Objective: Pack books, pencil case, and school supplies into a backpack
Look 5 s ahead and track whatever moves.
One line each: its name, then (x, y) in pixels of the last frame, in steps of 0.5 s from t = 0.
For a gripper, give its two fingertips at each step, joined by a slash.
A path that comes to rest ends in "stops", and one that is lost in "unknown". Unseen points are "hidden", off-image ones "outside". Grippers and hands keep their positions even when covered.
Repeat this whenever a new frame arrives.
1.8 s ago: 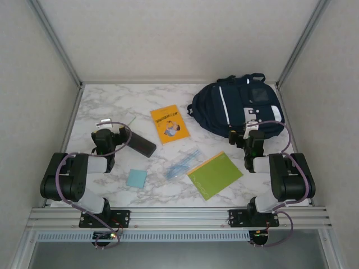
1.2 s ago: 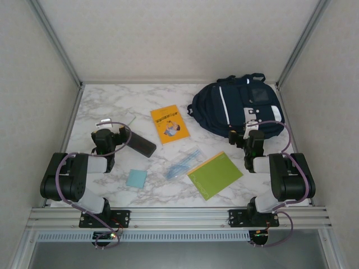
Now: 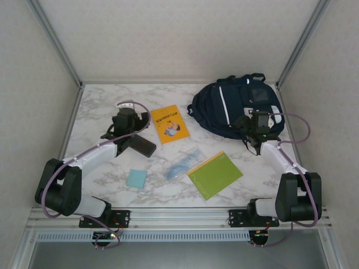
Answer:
navy blue backpack: (237, 108) (237, 108) (237, 108) (225, 100) (220, 102) (215, 104) (211, 105) (210, 107) (209, 108) (210, 109) (212, 111)
left gripper: (116, 117)/(146, 114) (160, 120)/(177, 123) (181, 128)/(194, 134) (197, 131)/(209, 138) (201, 128)/(211, 135) (205, 124)/(213, 132) (207, 123)/(213, 130) (207, 125)/(212, 130) (206, 128)/(211, 130) (195, 122)/(197, 128) (175, 113)/(176, 124)
right gripper: (236, 122)/(248, 132) (247, 125)/(251, 141) (244, 133)/(250, 141) (233, 114)/(236, 120) (229, 116)/(232, 122) (225, 118)/(228, 123) (223, 119)/(228, 126) (225, 119)/(233, 130) (226, 119)/(238, 135) (227, 122)/(238, 136) (229, 127)/(235, 135)

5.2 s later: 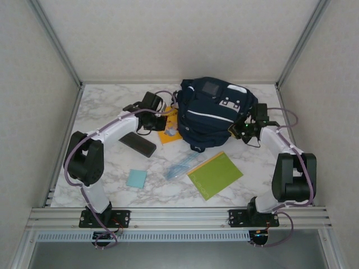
navy blue backpack: (213, 112) (219, 107) stops
left gripper: (165, 108)/(166, 123) (191, 124)/(190, 135) (198, 120)/(197, 130) (204, 117)/(204, 124) (204, 118)/(204, 126) (203, 123)/(203, 130) (203, 127)/(202, 134) (204, 127)/(203, 134) (205, 124)/(204, 132) (205, 129)/(203, 135) (205, 130)/(203, 136)
right gripper: (229, 129)/(233, 135) (239, 121)/(243, 127) (232, 126)/(237, 137) (225, 131)/(232, 146) stops

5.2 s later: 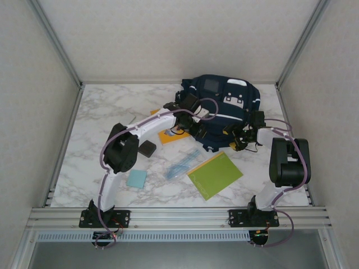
left gripper: (206, 131)/(204, 136) (204, 133)/(202, 137) (203, 133)/(200, 136) (203, 133)/(200, 136) (204, 130)/(202, 133) (209, 125)/(207, 128) (207, 126)/(204, 128) (197, 117)/(194, 120) (189, 105)/(187, 110) (176, 104)/(175, 113) (165, 113)/(167, 122)
right gripper: (224, 132)/(232, 145) (225, 134)/(231, 143) (227, 136)/(230, 141) (230, 136)/(233, 140) (233, 131)/(239, 138) (228, 131)/(234, 142) (224, 135)/(228, 141) (225, 132)/(229, 137) (225, 132)/(229, 137) (215, 127)/(225, 137) (189, 118)/(201, 127)

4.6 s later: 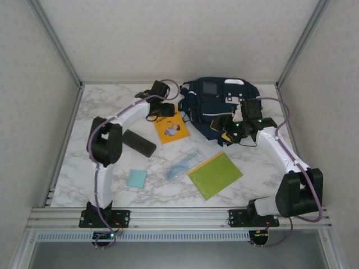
orange book: (170, 124) (170, 124) (170, 124) (170, 124) (170, 124) (169, 123) (168, 122) (167, 120) (171, 114) (175, 107) (179, 100)
left gripper: (173, 105)/(173, 114) (163, 115)/(165, 124) (160, 114)/(163, 123) (159, 119)/(162, 128) (158, 118)/(160, 127) (157, 117)/(160, 126) (157, 117)/(159, 125) (156, 116)/(159, 124) (161, 106)/(164, 114) (166, 97)/(169, 103) (171, 87)/(174, 92)
right gripper: (212, 126)/(224, 137) (183, 117)/(195, 124) (177, 118)/(186, 123) (174, 122)/(180, 128) (175, 120)/(183, 127) (175, 120)/(182, 126) (174, 119)/(181, 126) (174, 119)/(181, 126) (180, 113)/(186, 120) (185, 108)/(192, 115) (191, 102)/(197, 110)

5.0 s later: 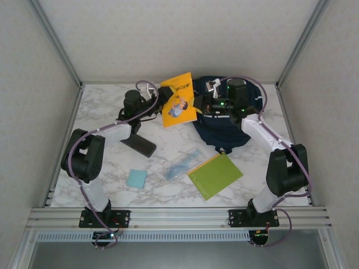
orange book: (179, 100) (185, 101) (180, 102) (176, 103) (173, 102) (189, 101) (231, 104) (259, 108) (265, 111) stops
left gripper: (171, 87)/(174, 92) (168, 94)/(171, 100) (166, 97)/(170, 103) (164, 99)/(168, 104) (160, 99)/(165, 104) (171, 100)/(175, 105) (200, 104)/(202, 111) (217, 117)/(216, 124) (222, 128)/(219, 134) (225, 128)/(221, 133) (215, 122)/(213, 126)
right gripper: (191, 102)/(197, 110) (201, 105)/(204, 114) (186, 109)/(195, 124) (176, 110)/(187, 128) (178, 110)/(185, 124) (197, 111)/(201, 121) (235, 112)/(238, 120) (259, 116)/(261, 122) (264, 119)/(266, 124) stops

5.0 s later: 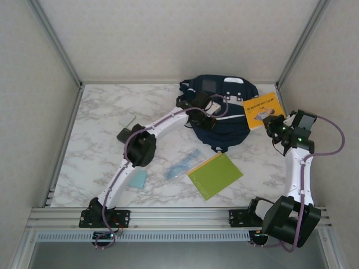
navy blue backpack: (220, 109) (209, 113) (207, 111) (207, 111) (202, 108) (200, 106) (201, 107) (203, 108) stops
orange book: (264, 111) (257, 122) (259, 111) (232, 108) (212, 107) (208, 106) (207, 106) (207, 107) (206, 108) (208, 110) hidden
left gripper: (215, 122)/(213, 126) (208, 124)/(206, 128) (205, 97)/(205, 101) (204, 87)/(205, 91) (199, 85)/(200, 89) (199, 78)/(200, 82) (200, 78)/(201, 83) (202, 81)/(203, 86) (203, 84)/(203, 89) (197, 97)/(198, 103) (196, 126)/(195, 134)
right gripper: (264, 119)/(266, 125) (258, 129)/(261, 135) (260, 120)/(262, 126) (235, 115)/(237, 122) (215, 115)/(217, 122) (211, 115)/(213, 122) (210, 114)/(212, 122) (209, 112)/(211, 123) (211, 112)/(216, 125) (222, 133)/(236, 150) (225, 165)/(240, 182)

